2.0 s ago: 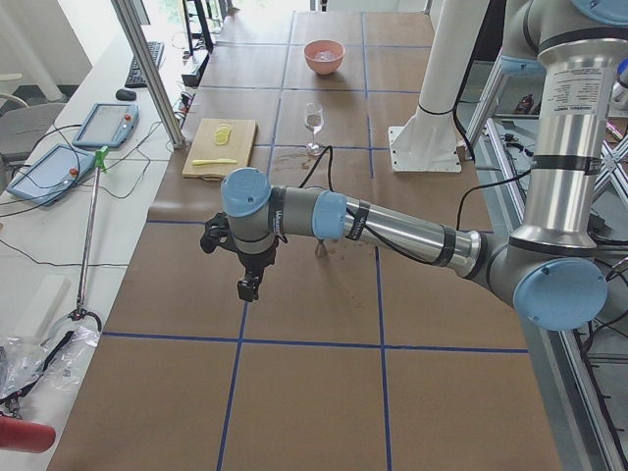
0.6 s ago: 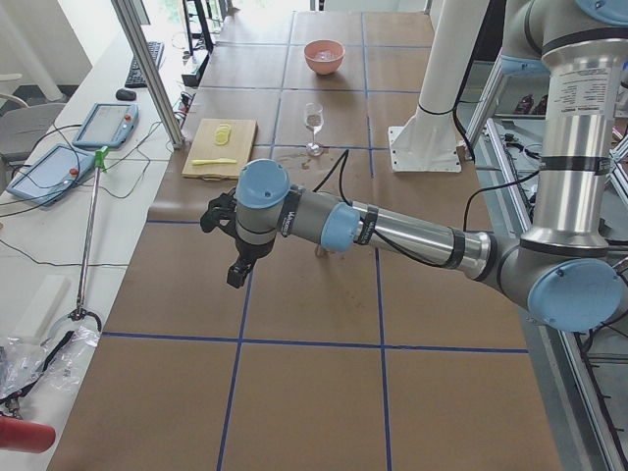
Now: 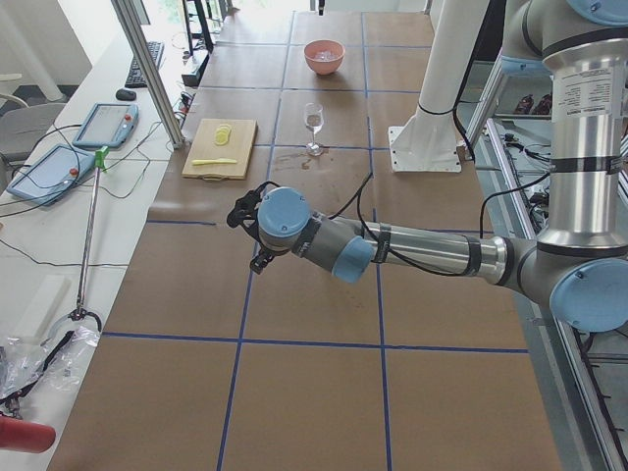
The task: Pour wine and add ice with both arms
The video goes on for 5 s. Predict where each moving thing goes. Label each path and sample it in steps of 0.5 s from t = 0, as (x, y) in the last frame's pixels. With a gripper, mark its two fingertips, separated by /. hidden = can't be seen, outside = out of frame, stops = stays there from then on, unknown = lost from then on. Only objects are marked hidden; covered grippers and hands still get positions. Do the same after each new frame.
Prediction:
robot's left gripper: (260, 265)/(281, 238) (291, 268)/(312, 244) (308, 270)/(328, 247) (321, 259)/(338, 237) (327, 256)/(344, 235) (330, 254)/(342, 231) (328, 253)/(336, 228) (328, 250)/(335, 226) (323, 246)/(329, 223) (318, 249)/(324, 228) (313, 253)/(318, 233)

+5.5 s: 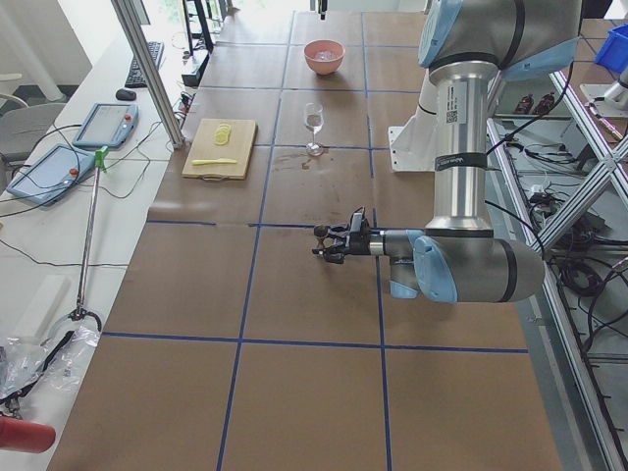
steel jigger: (321, 241) (320, 239) (320, 231) (323, 204) (323, 165) (321, 136) (319, 136) (317, 130) (315, 122) (313, 119) (311, 117)
robot's left gripper: (313, 252)/(318, 235) (313, 245)/(315, 238) (313, 239)/(314, 234) (316, 211)/(318, 207) (314, 173)/(317, 169) (313, 142)/(317, 139) (313, 143)/(316, 141) (311, 130)/(315, 129) (308, 124)/(312, 123) (304, 121)/(308, 121) (300, 119)/(304, 120)

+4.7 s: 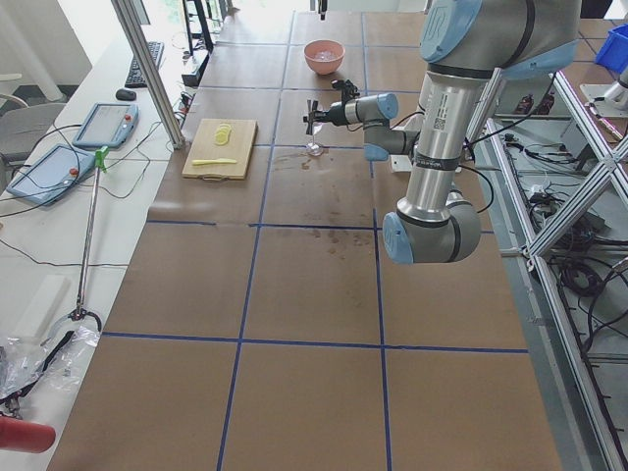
steel jigger: (312, 118) (310, 117) (308, 116) (306, 114) (305, 112) (304, 111) (306, 110) (304, 114) (300, 123) (298, 138) (301, 179)
robot's left gripper: (303, 121)/(307, 121) (300, 119)/(303, 120) (299, 120)/(303, 122) (298, 118)/(302, 121) (297, 116)/(300, 120) (296, 112)/(299, 116) (297, 111)/(300, 116) (296, 111)/(299, 116) (289, 111)/(293, 115) (290, 142)/(294, 144) (296, 181)/(300, 181)

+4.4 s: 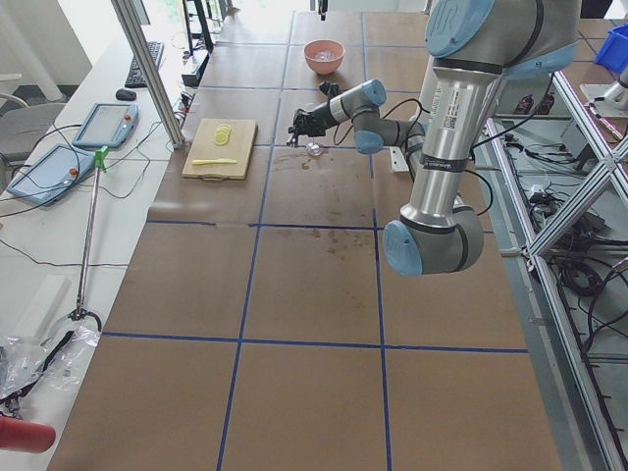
steel jigger: (297, 130) (300, 171) (303, 211) (303, 229) (307, 236) (313, 236) (316, 236) (318, 236) (320, 235) stops
robot's left gripper: (289, 134)/(293, 137) (295, 172)/(299, 172) (296, 219)/(299, 217) (294, 240)/(297, 236) (303, 242)/(306, 238) (308, 241)/(310, 236) (309, 241)/(311, 236) (313, 243)/(314, 238) (315, 241)/(316, 237) stops

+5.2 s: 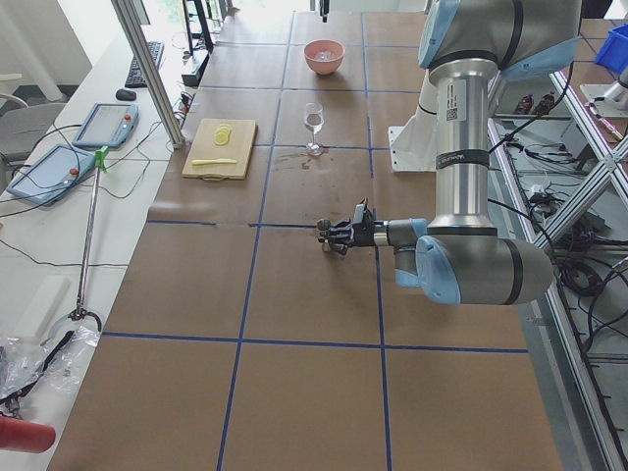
robot's left gripper: (319, 240)/(320, 235) (319, 242)/(321, 234) (322, 248)/(327, 229) (326, 249)/(333, 228) (333, 253)/(342, 233) (340, 259)/(352, 240) (325, 272)/(341, 254) (314, 287)/(335, 272) (309, 297)/(330, 283) stops
robot's right gripper: (324, 25)/(321, 19) (324, 25)/(321, 19) (324, 25)/(321, 19) (324, 25)/(321, 19) (324, 25)/(321, 19) (325, 26)/(322, 21) (326, 30)/(323, 25) (326, 46)/(325, 40) (325, 59)/(326, 51) stops

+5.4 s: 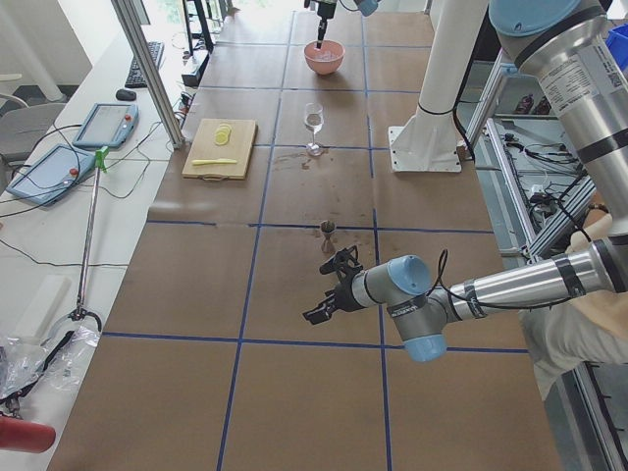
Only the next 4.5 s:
clear ice cube: (318, 49) (319, 71) (320, 92) (319, 98) (316, 99) (315, 104) (314, 114) (313, 122) stops
robot's left gripper: (306, 314)/(326, 296) (302, 314)/(323, 295) (296, 311)/(317, 292) (295, 312)/(316, 293) (296, 313)/(317, 294) (297, 314)/(317, 294) (296, 319)/(317, 299) (280, 318)/(299, 294) (247, 300)/(266, 275) (257, 312)/(272, 280)
robot's right gripper: (319, 51)/(319, 50) (314, 64)/(315, 64) (321, 93)/(323, 92) (319, 98)/(322, 98) (314, 98)/(317, 98) (311, 95)/(319, 93) (309, 73)/(316, 69) (302, 43)/(305, 36) (297, 13)/(297, 6) (305, 11)/(302, 3)

